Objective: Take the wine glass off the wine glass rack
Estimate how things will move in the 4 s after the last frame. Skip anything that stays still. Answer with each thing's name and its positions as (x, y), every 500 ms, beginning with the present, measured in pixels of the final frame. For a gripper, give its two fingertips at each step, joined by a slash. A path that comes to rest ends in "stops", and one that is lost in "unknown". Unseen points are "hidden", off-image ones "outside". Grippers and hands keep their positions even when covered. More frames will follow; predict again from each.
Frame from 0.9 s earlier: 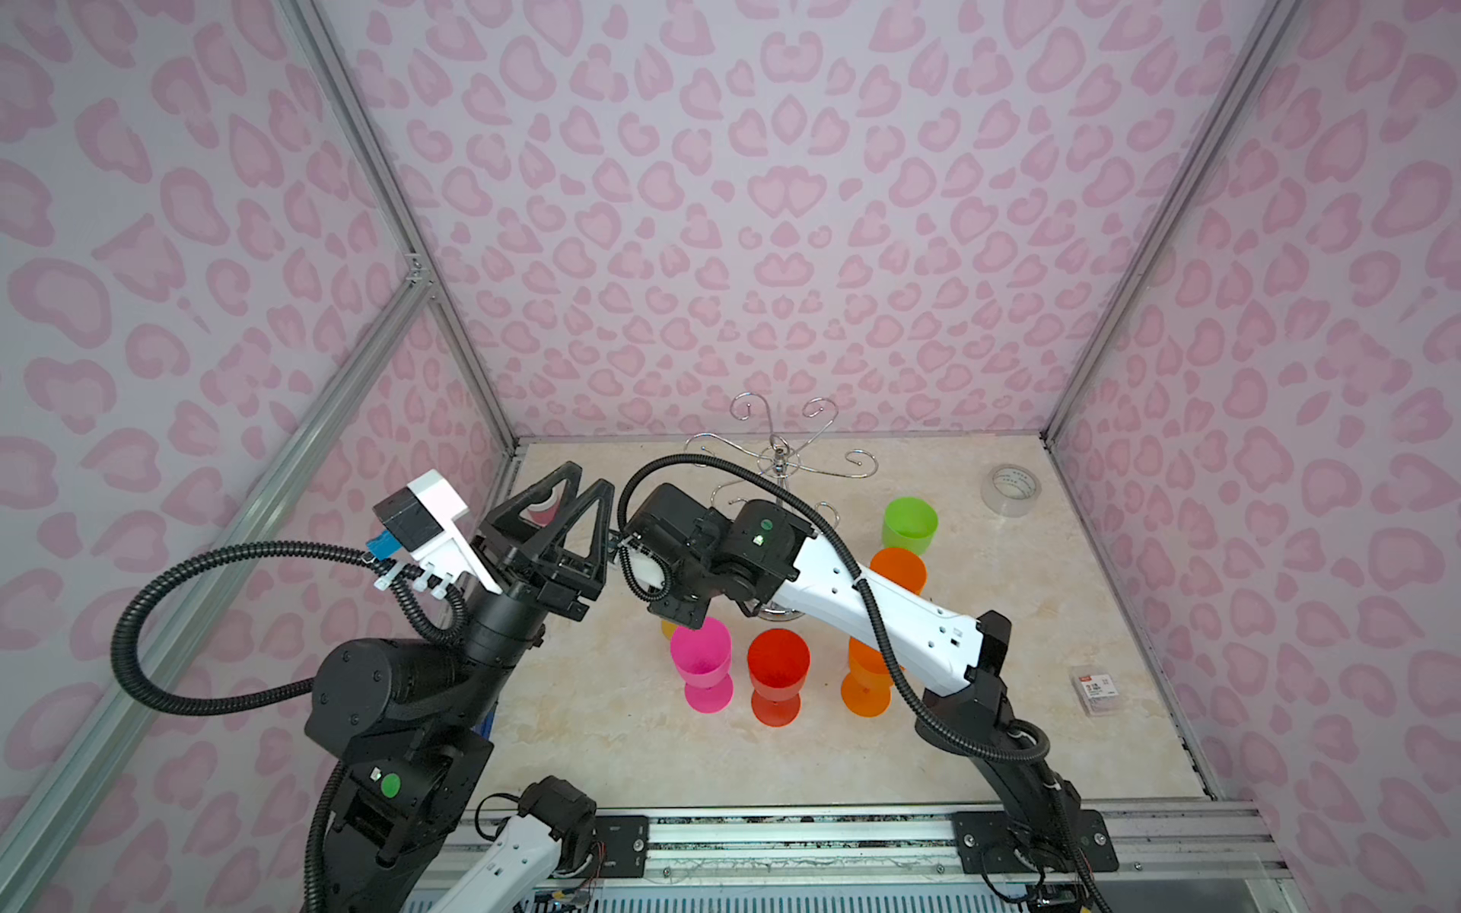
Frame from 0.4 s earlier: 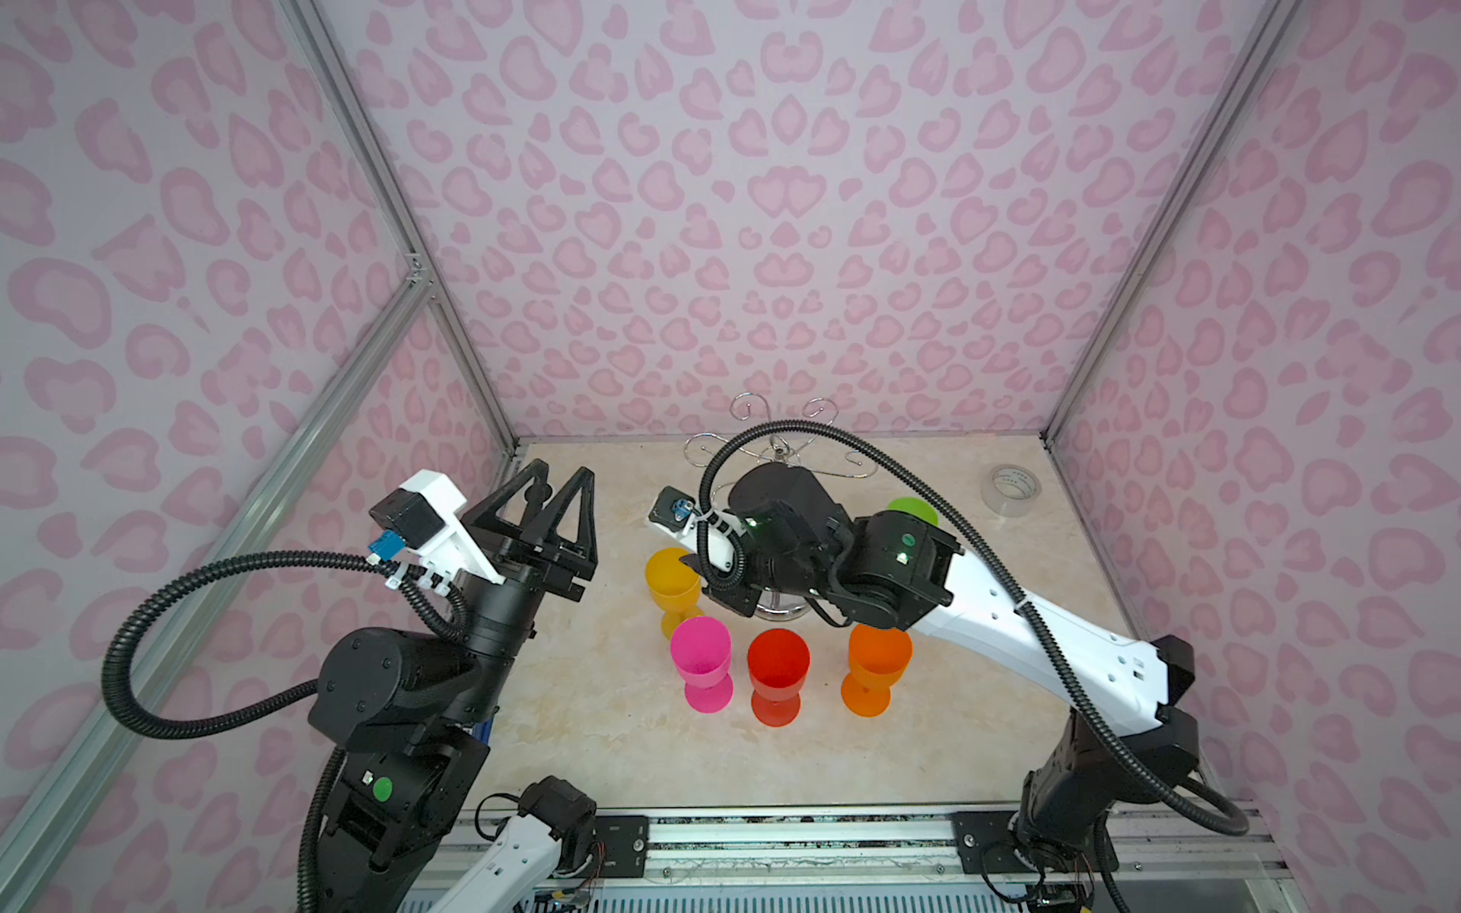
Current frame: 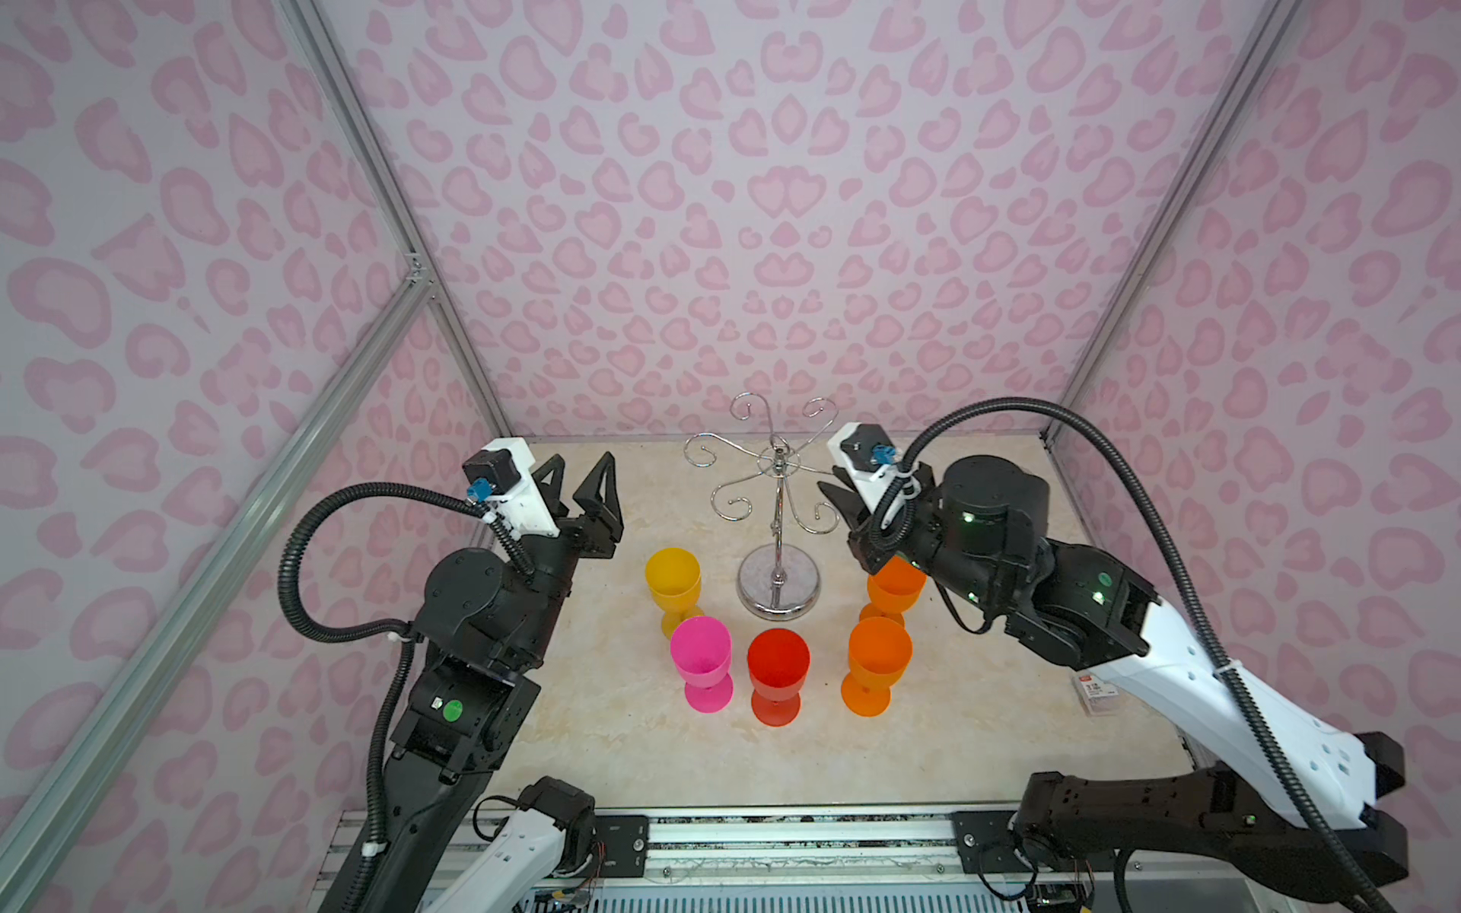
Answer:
robot's left gripper: (562, 457)/(609, 455) (551, 498)/(592, 489) (565, 548)/(604, 542) (566, 558)/(608, 552) (555, 561)/(609, 552) stops
robot's right gripper: (822, 484)/(834, 473) (983, 476)/(999, 473) (1005, 491)/(1022, 491) (993, 536)/(1009, 538) (1006, 569)/(1020, 573) (993, 558)/(1032, 567) (980, 552)/(1038, 566) stops

